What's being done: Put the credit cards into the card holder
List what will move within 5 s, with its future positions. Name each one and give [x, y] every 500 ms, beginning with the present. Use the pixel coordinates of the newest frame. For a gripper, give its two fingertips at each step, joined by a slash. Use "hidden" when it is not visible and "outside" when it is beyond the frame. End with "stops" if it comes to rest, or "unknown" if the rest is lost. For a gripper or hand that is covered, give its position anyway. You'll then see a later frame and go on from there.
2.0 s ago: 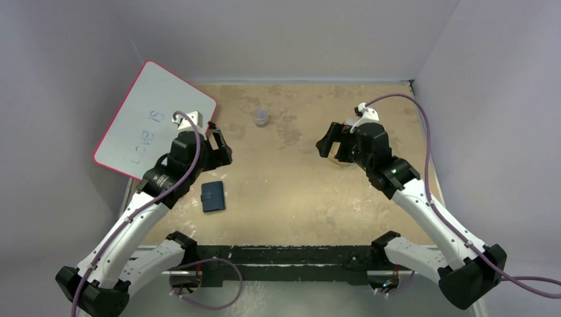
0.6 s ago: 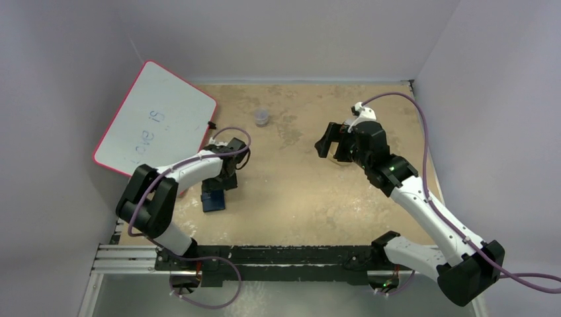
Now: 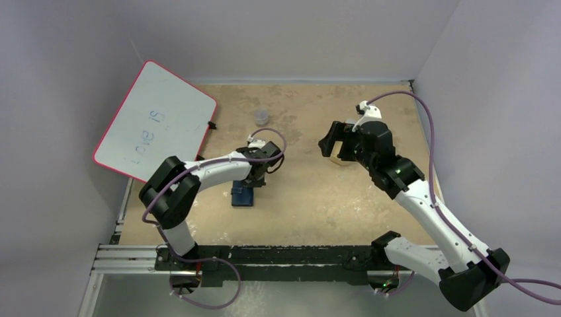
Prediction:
blue card holder: [243, 193] [260, 189] [273, 188] [265, 190] [268, 189] stops
robot's left gripper: [249, 184]/[252, 184] [278, 166]/[279, 165] [268, 177]/[271, 175] [251, 186]/[257, 184] [257, 197]/[263, 195] [250, 180]/[257, 176] [221, 174]/[228, 169] [219, 175]/[227, 170] [222, 178]/[230, 173] [232, 184]/[240, 179] [225, 176]/[234, 172]
robot's right gripper: [321, 142]/[345, 143] [320, 147]/[343, 149] [318, 152]/[338, 154] [299, 167]/[315, 168] [288, 171]/[302, 172] [276, 170]/[286, 169] [270, 184]/[277, 182] [274, 184]/[277, 183] [275, 183]/[275, 183] [272, 173]/[272, 173] [270, 179]/[280, 177]

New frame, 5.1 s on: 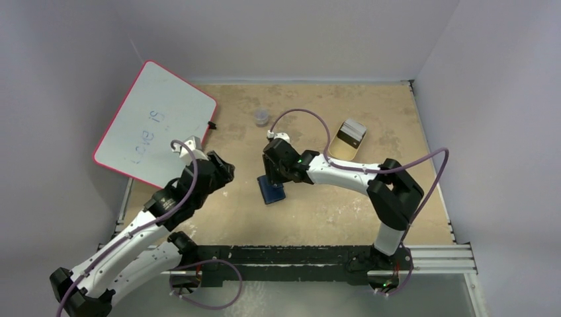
robot's left gripper: [221, 171]/[232, 166] [212, 169]/[231, 162] [214, 171]/[233, 165] [224, 179]/[241, 172] [256, 193]/[267, 190] [261, 197]/[270, 194] [244, 184]/[259, 178] [225, 181]/[240, 174] [221, 177]/[237, 170] [234, 189]/[248, 182] [243, 191]/[255, 184]
robot's right gripper: [268, 179]/[279, 177] [270, 183]/[279, 181] [277, 183]/[278, 182] [283, 183]/[283, 183] [294, 184]/[295, 183] [289, 184]/[291, 184] [287, 180]/[287, 180] [271, 172]/[271, 172] [266, 168]/[266, 168] [283, 175]/[283, 175] [295, 178]/[295, 178]

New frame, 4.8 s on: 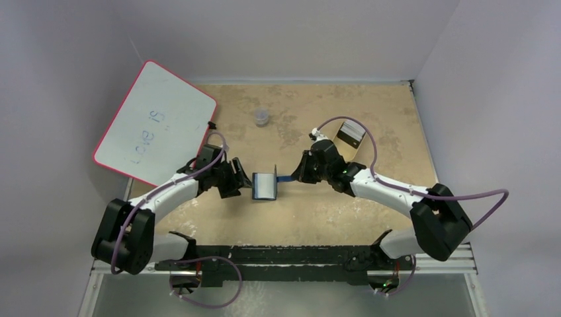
blue card holder: [265, 185] [267, 185] [273, 185] stops
robot's left gripper: [241, 192]/[253, 185] [248, 188]/[258, 182] [255, 184]/[261, 180] [264, 184]/[265, 183] [266, 182]/[267, 181] [263, 185]/[265, 183] [263, 184]/[265, 183] [262, 187]/[264, 186] stops
robot's right gripper: [292, 176]/[292, 176] [297, 180]/[297, 180] [303, 183]/[303, 183] [304, 184]/[304, 184] [287, 172]/[297, 172] [271, 187]/[281, 185] [274, 190]/[281, 189] [276, 191]/[282, 191] [277, 190]/[282, 190] [277, 190]/[282, 190] [272, 183]/[283, 182]

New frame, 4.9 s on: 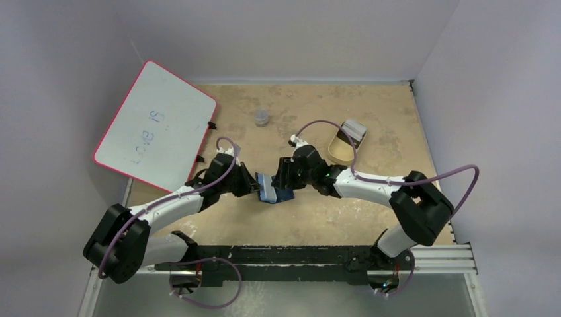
robot's right gripper: [273, 183]/[283, 183] [269, 186]/[282, 184] [268, 190]/[282, 188] [267, 190]/[280, 188] [268, 190]/[282, 188] [279, 189]/[294, 188] [289, 191]/[301, 190] [290, 187]/[303, 185] [317, 141]/[332, 139] [337, 139]/[351, 133] [337, 138]/[349, 128]

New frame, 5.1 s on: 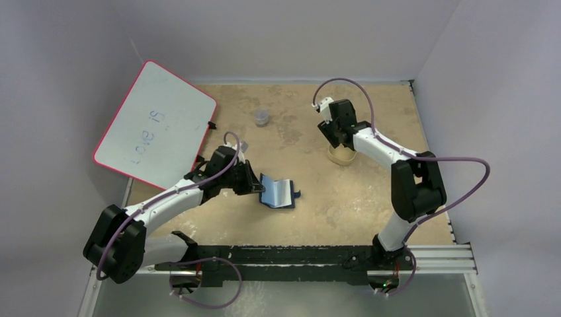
robot's right gripper: [337, 138]/[349, 128] [344, 139]/[355, 129] [351, 135]/[360, 128] [354, 133]/[357, 130] [354, 132]/[356, 131] [354, 132]/[357, 130] [351, 135]/[360, 127] [353, 136]/[360, 128] [355, 131]/[361, 126] [357, 128]/[359, 126] [358, 123]/[359, 121]

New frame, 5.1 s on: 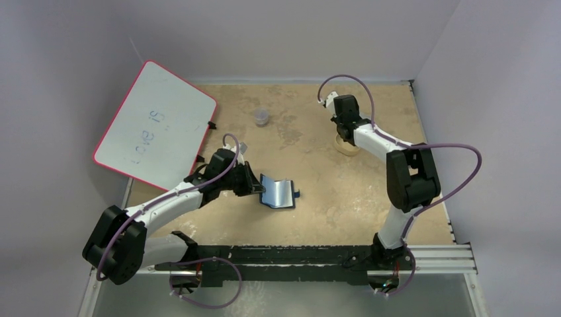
black credit card: hidden hidden hidden hidden hidden hidden hidden hidden [299, 138] [286, 165] [277, 174]
robot's right gripper: [358, 123]/[358, 122] [354, 125]/[358, 120] [354, 128]/[363, 120] [356, 126]/[364, 119] [359, 123]/[363, 120] [361, 122]/[362, 121] [359, 121]/[359, 121] [345, 114]/[345, 114] [297, 141]/[297, 141] [291, 163]/[291, 163] [280, 175]/[280, 175]

